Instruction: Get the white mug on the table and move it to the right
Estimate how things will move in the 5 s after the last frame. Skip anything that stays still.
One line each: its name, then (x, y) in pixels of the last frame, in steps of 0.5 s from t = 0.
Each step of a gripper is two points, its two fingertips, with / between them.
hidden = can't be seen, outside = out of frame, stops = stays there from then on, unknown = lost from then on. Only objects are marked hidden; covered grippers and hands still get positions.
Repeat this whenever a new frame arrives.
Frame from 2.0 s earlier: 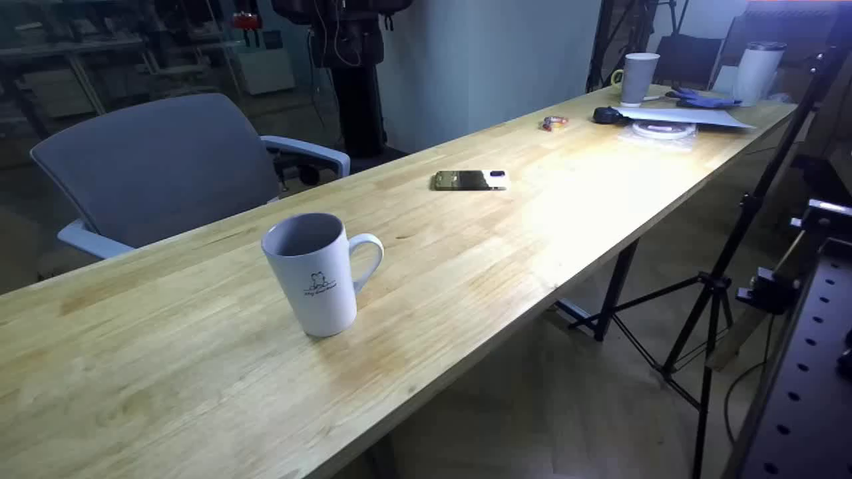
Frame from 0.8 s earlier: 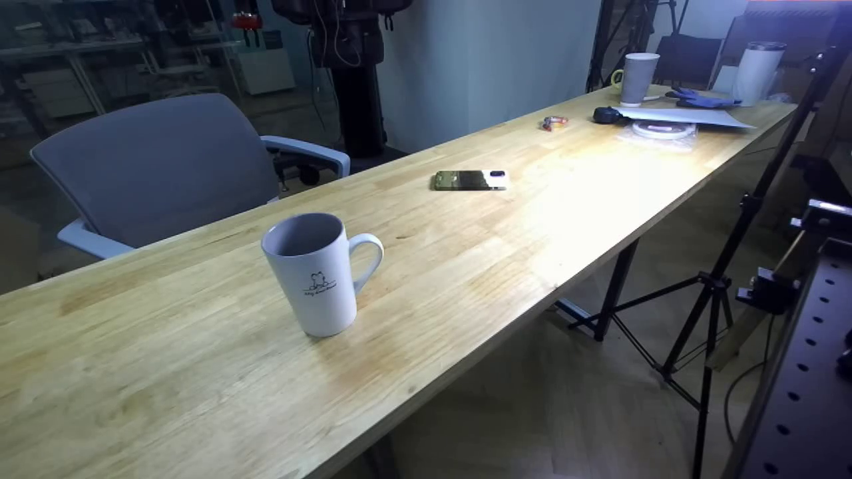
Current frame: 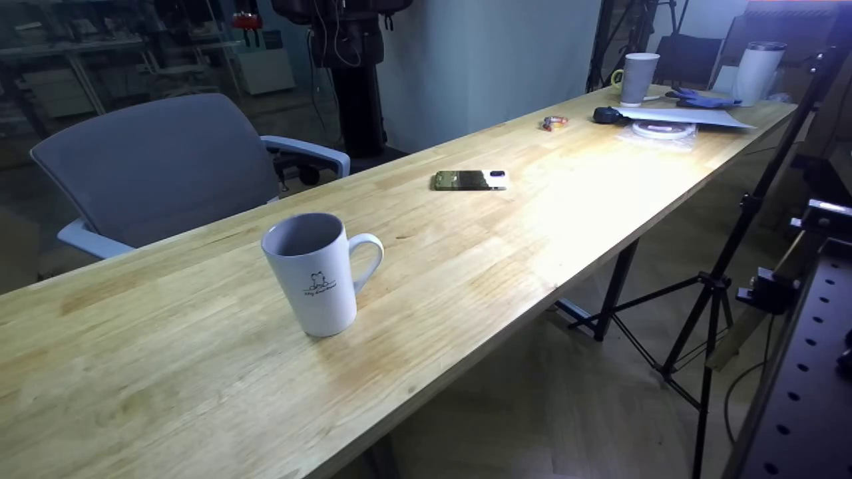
gripper: outside (256, 70)/(140, 80) (232, 165)/(108, 195) (224, 200)/(98, 235) (306, 200)/(206, 231) (324, 184)/(233, 208) (318, 193)/(228, 216) (308, 206)/(221, 229) (288, 220)/(199, 247) (281, 231)/(190, 261) (300, 242)/(214, 273)

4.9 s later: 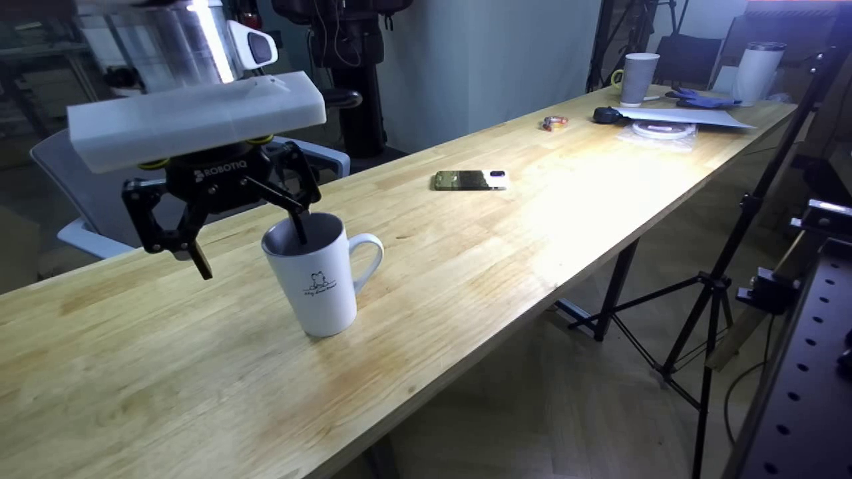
white mug with cartoon print: (315, 274) (315, 274) (330, 266) (349, 256) (367, 246) (320, 177) (273, 108) (347, 89) (420, 70) (469, 74) (499, 94)
gripper: (297, 241)/(211, 272) (316, 253)/(234, 285) (319, 266)/(262, 289) (314, 272)/(297, 279) (338, 254)/(332, 257) (271, 181)/(263, 183) (238, 110)/(229, 111) (331, 72)/(324, 73) (402, 61)/(396, 62) (443, 71)/(437, 72) (470, 93)/(464, 94)

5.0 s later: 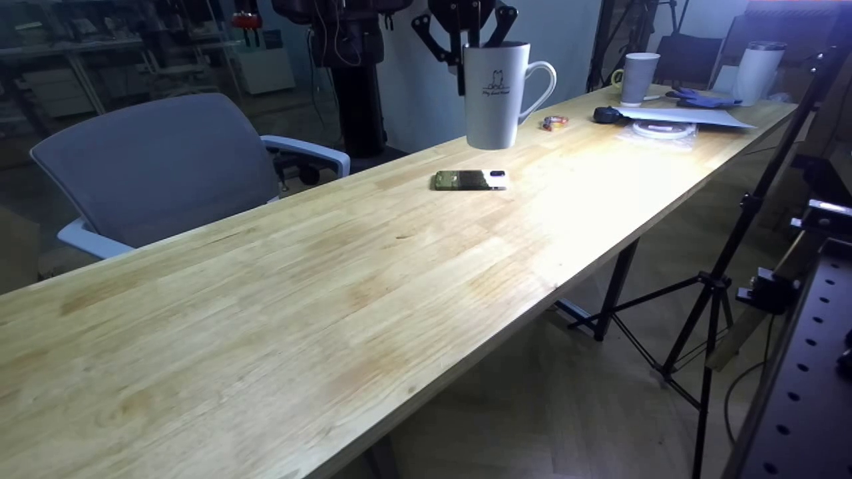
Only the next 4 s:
white mug with cartoon print: (499, 94) (529, 112) (541, 121) (542, 132) (552, 153) (554, 161) stops
gripper: (470, 93)/(464, 94) (504, 111)/(498, 112) (516, 121)/(511, 122) (519, 132)/(514, 133) (530, 153)/(525, 154) (535, 168)/(530, 169) (535, 166)/(527, 168) (541, 150)/(508, 155) (537, 111)/(485, 122)

